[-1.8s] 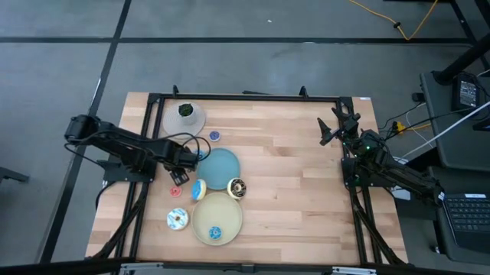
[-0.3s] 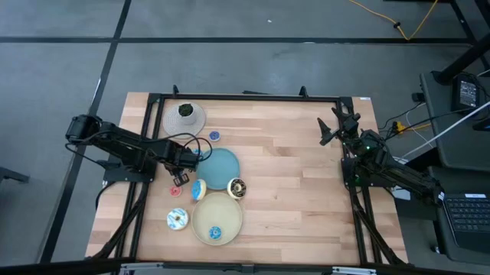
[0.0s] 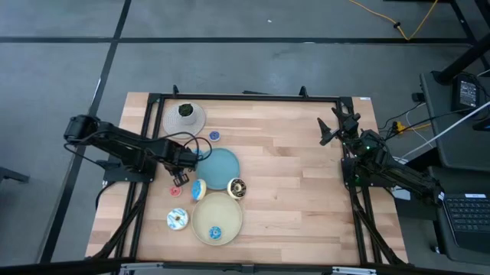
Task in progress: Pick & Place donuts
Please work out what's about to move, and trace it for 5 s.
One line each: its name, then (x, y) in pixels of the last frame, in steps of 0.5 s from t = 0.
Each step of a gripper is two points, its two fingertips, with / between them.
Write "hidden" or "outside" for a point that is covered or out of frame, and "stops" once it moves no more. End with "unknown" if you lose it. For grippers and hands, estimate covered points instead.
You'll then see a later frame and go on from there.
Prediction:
small purple donut: hidden hidden (178, 160) (170, 160) (171, 163) (179, 170) (195, 177) (211, 184) hidden hidden hidden
left gripper: (180, 170)/(182, 163) (180, 167)/(181, 160) (178, 163)/(179, 156) (170, 162)/(171, 155) (170, 165)/(172, 158) (178, 171)/(181, 163) (193, 179)/(197, 171) (209, 186)/(213, 179) (213, 194)/(217, 187) (213, 202)/(218, 196) (214, 210)/(219, 204)

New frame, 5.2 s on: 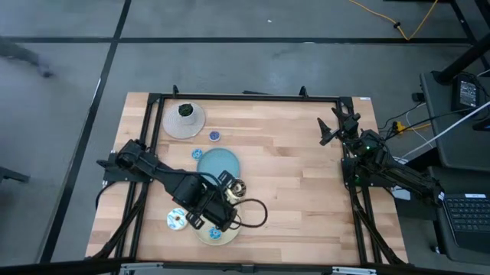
left gripper: (212, 212)/(217, 205) (216, 217)/(221, 212) (219, 222)/(225, 217) (223, 225)/(228, 220) (223, 225)/(229, 221) (222, 227)/(230, 219) (220, 226)/(229, 215) (219, 221)/(226, 209) (217, 216)/(221, 202) (211, 196)/(207, 181) (211, 174)/(203, 161)

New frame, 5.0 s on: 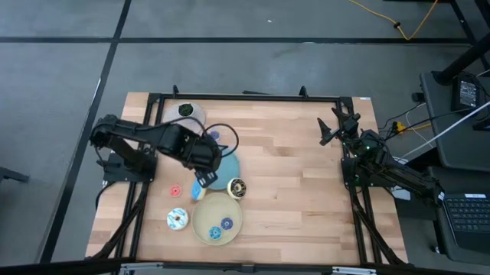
left gripper: (211, 176)/(203, 162) (211, 157)/(202, 144) (208, 145)/(198, 133) (204, 138)/(194, 127) (204, 131)/(192, 121) (213, 129)/(202, 119) (213, 131)/(203, 120) (214, 135)/(205, 124) (215, 138)/(206, 127) (216, 140)/(207, 129) (214, 141)/(206, 131)

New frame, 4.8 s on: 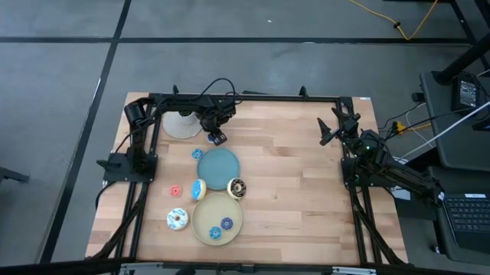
small purple donut: (213, 137) (213, 137) (213, 137) (209, 135) (207, 134) (206, 134) (204, 140) (199, 154) (190, 179) (178, 203) (164, 215)
left gripper: (214, 141)/(206, 131) (214, 141)/(207, 132) (213, 138)/(209, 133) (209, 137)/(206, 130) (207, 135)/(205, 128) (206, 135)/(205, 128) (204, 142)/(204, 134) (198, 155)/(200, 148) (189, 180)/(191, 172) (177, 202)/(179, 196) (167, 212)/(168, 207)

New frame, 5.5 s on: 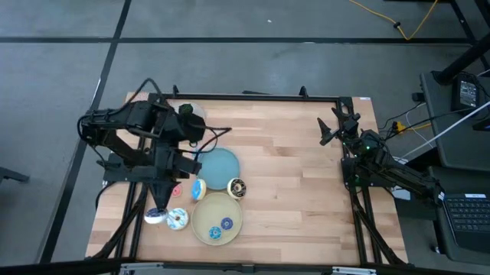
small purple donut: (155, 215) (140, 209) (120, 194) (155, 128) (175, 72) (182, 68) (201, 93) (219, 112) hidden hidden hidden
left gripper: (160, 212)/(162, 209) (141, 206)/(146, 203) (122, 189)/(129, 186) (149, 127)/(153, 121) (169, 74)/(167, 67) (179, 69)/(175, 64) (200, 95)/(196, 90) (220, 122)/(217, 115) (227, 147)/(226, 140) (229, 167)/(229, 160) (230, 181)/(230, 174)

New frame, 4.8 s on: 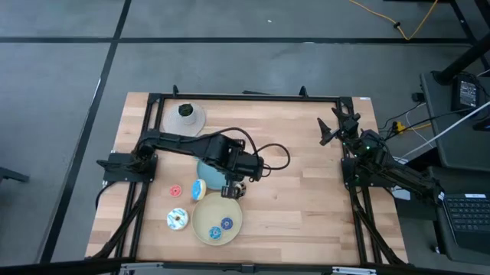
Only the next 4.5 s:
left gripper: (228, 178)/(229, 171) (232, 186)/(232, 179) (235, 193)/(234, 186) (236, 200)/(234, 193) (232, 206)/(229, 200) (228, 208)/(225, 202) (226, 209)/(222, 203) (226, 210)/(222, 203) (228, 211)/(221, 202) (228, 211)/(219, 200)

